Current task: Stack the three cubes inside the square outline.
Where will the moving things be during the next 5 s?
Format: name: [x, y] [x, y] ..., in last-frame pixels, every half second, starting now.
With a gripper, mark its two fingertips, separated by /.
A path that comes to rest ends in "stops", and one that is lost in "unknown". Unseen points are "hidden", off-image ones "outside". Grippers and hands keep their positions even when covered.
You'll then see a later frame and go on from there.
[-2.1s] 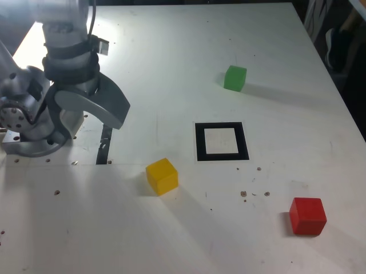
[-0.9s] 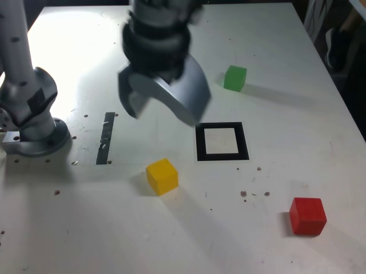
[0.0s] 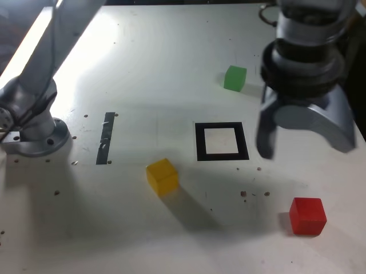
red cube: [308, 216] [308, 216] [308, 216] [308, 216] [304, 203] [290, 171] [234, 113] [206, 126] [211, 129] [217, 130] [220, 135]
gripper: [342, 160]/[275, 150] [356, 195]/[289, 191] [330, 215]/[275, 209] [320, 224]/[280, 220] [303, 222]/[286, 221] [287, 180]/[279, 179] [235, 110]/[227, 109] [201, 134]/[193, 133] [211, 135]/[203, 135] [216, 135]/[207, 135] [244, 140]/[208, 139]

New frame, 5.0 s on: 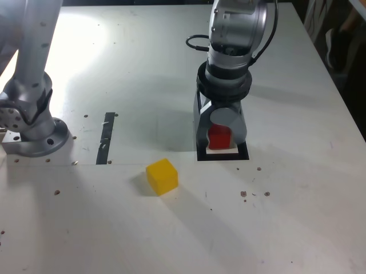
yellow cube: [162, 176] [162, 176] [162, 176] [162, 176] [162, 176] [162, 176] [163, 177] [166, 170] [178, 141] [196, 108] [208, 110]
gripper: [244, 140]/[208, 139] [249, 122]/[198, 122] [203, 162]/[149, 159] [185, 170]/[133, 170] [187, 176]/[136, 177] [182, 182]/[139, 184] [163, 186]/[144, 188] [169, 185]/[156, 186] [177, 140]/[166, 140] [200, 111]/[190, 110] [209, 117]/[199, 116]

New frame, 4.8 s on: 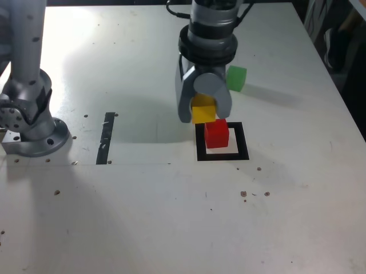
yellow cube: [204, 108] [214, 114] [219, 116] [219, 116] [218, 117] [216, 118] stops
gripper: [202, 116]/[192, 116] [212, 122]/[201, 121] [217, 124]/[206, 124] [215, 123]/[204, 123] [215, 125]/[203, 125] [232, 125]/[202, 125] [242, 121]/[196, 121] [235, 63]/[187, 61] [248, 71]/[209, 57] [253, 90]/[222, 78] [237, 88]/[226, 84]

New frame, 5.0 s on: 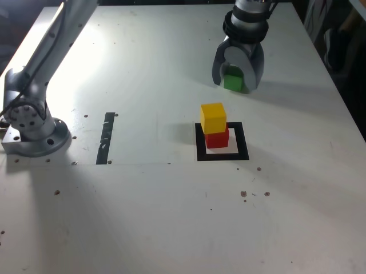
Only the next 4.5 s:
green cube: [235, 78] [234, 78] [233, 60] [213, 76] [209, 91] [213, 98] stops
gripper: [237, 88]/[226, 84] [236, 86]/[227, 83] [234, 67]/[226, 65] [206, 82]/[197, 81] [207, 97]/[197, 96] [211, 106]/[201, 105] [228, 111]/[203, 109] [250, 104]/[198, 100] [245, 88]/[188, 84] [181, 57]/[125, 53]

